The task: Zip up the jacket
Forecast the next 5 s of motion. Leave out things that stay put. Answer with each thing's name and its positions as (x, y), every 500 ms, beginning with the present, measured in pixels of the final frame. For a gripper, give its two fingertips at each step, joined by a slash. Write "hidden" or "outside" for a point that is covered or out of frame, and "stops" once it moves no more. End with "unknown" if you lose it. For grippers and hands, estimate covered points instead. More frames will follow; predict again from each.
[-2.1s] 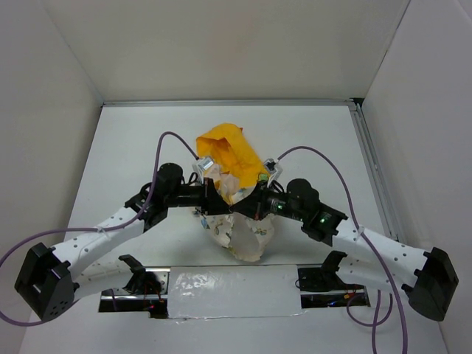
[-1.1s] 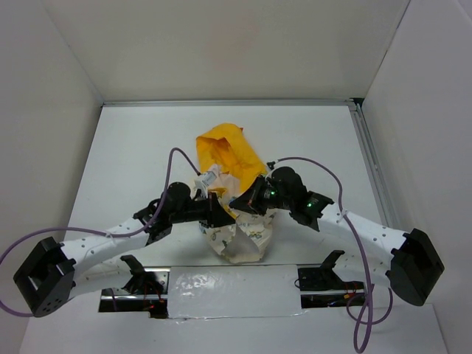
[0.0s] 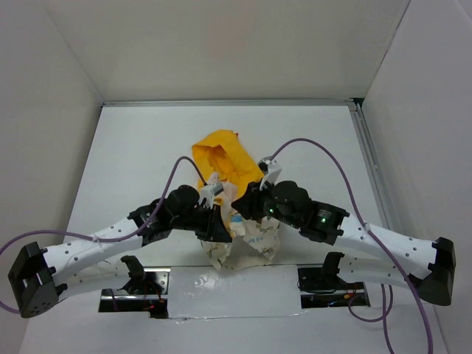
robot's left gripper: (231, 239)/(232, 239) (232, 230)/(233, 230) (234, 228)/(235, 228) (234, 226)/(235, 226) (235, 223)/(236, 224) (234, 227)/(234, 227) (234, 227)/(234, 228) (234, 227)/(234, 227) (235, 222)/(235, 222) (238, 221)/(239, 221) (242, 220)/(242, 221)
robot's right gripper: (232, 204)/(238, 201) (233, 228)/(240, 224) (233, 229)/(239, 224) (232, 229)/(237, 225) (233, 223)/(236, 221) (235, 215)/(240, 214) (232, 219)/(236, 218) (235, 219)/(240, 217) (243, 221)/(247, 221) (238, 219)/(243, 218) (239, 213)/(239, 213)

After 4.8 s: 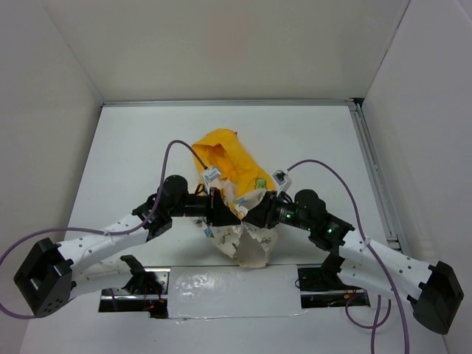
robot's left gripper: (240, 221)/(241, 221) (231, 217)/(240, 223) (210, 201)/(225, 205) (222, 205)/(228, 208) (228, 210)/(229, 210) (224, 208)/(225, 208) stops
robot's right gripper: (240, 216)/(243, 215) (233, 195)/(233, 195) (233, 204)/(233, 204) (232, 206)/(232, 206) (232, 204)/(232, 204) (234, 206)/(237, 205) (246, 210)/(254, 209) (235, 225)/(244, 223) (230, 220)/(238, 220) (230, 208)/(232, 208) (231, 207)/(231, 207)

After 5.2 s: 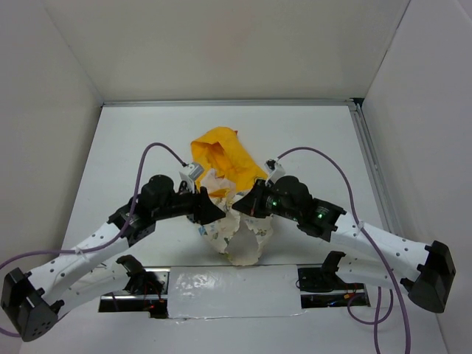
robot's left gripper: (218, 208)/(226, 213) (217, 209)/(229, 220) (229, 210)/(233, 216) (229, 211)/(229, 211) (225, 210)/(225, 210) (220, 201)/(227, 210) (225, 206)/(226, 216) (227, 210)/(226, 219) (226, 211)/(225, 216) (227, 211)/(227, 211) (222, 200)/(222, 200)

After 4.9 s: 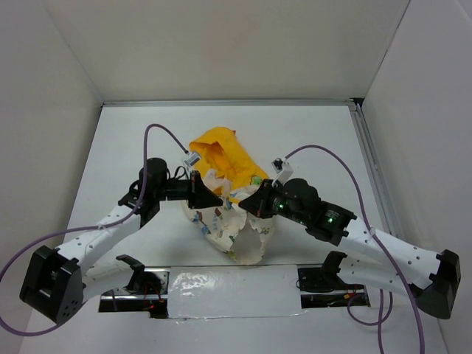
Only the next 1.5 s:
yellow and white patterned jacket: (230, 195) (228, 194) (225, 190) (218, 187)
robot's left gripper: (222, 201)/(222, 201) (217, 178)/(217, 178) (199, 159)/(199, 159) (164, 158)/(180, 147)
robot's right gripper: (241, 203)/(241, 203) (260, 200)/(260, 200) (281, 192)/(281, 192) (283, 178)/(302, 191)

